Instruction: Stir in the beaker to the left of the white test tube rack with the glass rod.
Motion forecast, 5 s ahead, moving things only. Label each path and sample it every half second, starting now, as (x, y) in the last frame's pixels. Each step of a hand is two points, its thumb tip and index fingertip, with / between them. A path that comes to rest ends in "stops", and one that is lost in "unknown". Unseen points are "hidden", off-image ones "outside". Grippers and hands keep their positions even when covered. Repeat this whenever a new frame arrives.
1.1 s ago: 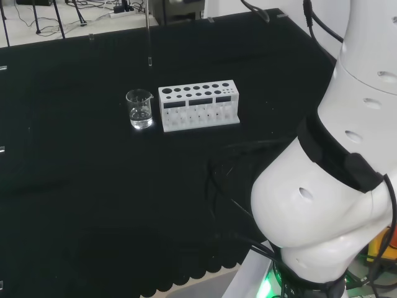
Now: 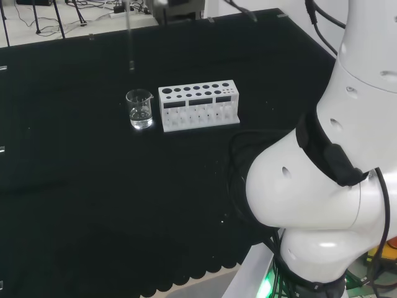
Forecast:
glass stirring rod: (128, 31) (117, 44) (133, 49) (135, 57) (133, 69) (131, 78) (137, 76) (138, 78) (136, 81) (140, 75) (139, 78)
robot hand: outside (117, 13)/(111, 14) (133, 19)/(127, 21) (134, 28)/(128, 29) (133, 40)/(126, 42) (129, 50)/(123, 52) (135, 48)/(129, 49) (137, 50)/(131, 52) (136, 53)/(130, 55) (140, 47)/(133, 48) (140, 50)/(133, 52)

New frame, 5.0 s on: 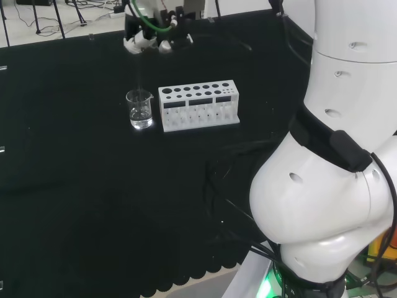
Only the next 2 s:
robot's hand: (123, 49) (114, 49) (130, 50) (124, 55) (121, 47)

